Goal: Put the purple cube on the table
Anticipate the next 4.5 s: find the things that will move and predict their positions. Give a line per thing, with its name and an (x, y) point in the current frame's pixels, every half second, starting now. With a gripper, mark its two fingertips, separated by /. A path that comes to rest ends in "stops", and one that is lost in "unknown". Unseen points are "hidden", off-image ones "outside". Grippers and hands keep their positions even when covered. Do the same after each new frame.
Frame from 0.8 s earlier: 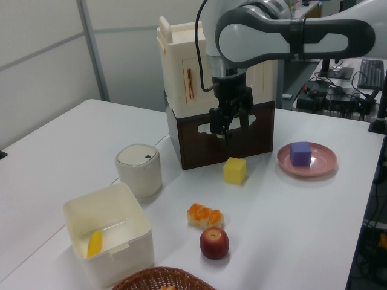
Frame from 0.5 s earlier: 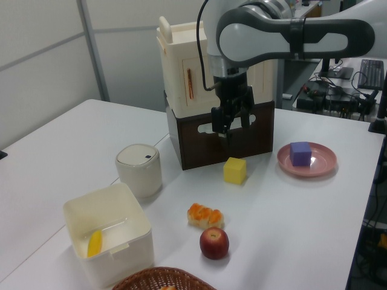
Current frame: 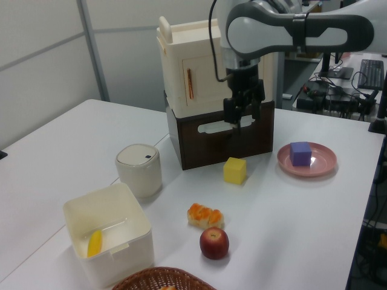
purple cube: (301, 154) (301, 154) (301, 154) (301, 154) (301, 154) (301, 154) (290, 140) (247, 156) (222, 188) (217, 191)
gripper: (256, 119)/(238, 134) (280, 104)/(266, 117) (297, 108)/(285, 121) (301, 120)/(298, 134) (306, 135)/(308, 150) (303, 148)/(305, 159) (296, 135)/(296, 145) (252, 151)/(247, 161) (234, 153)/(222, 171) (223, 137)/(209, 155)

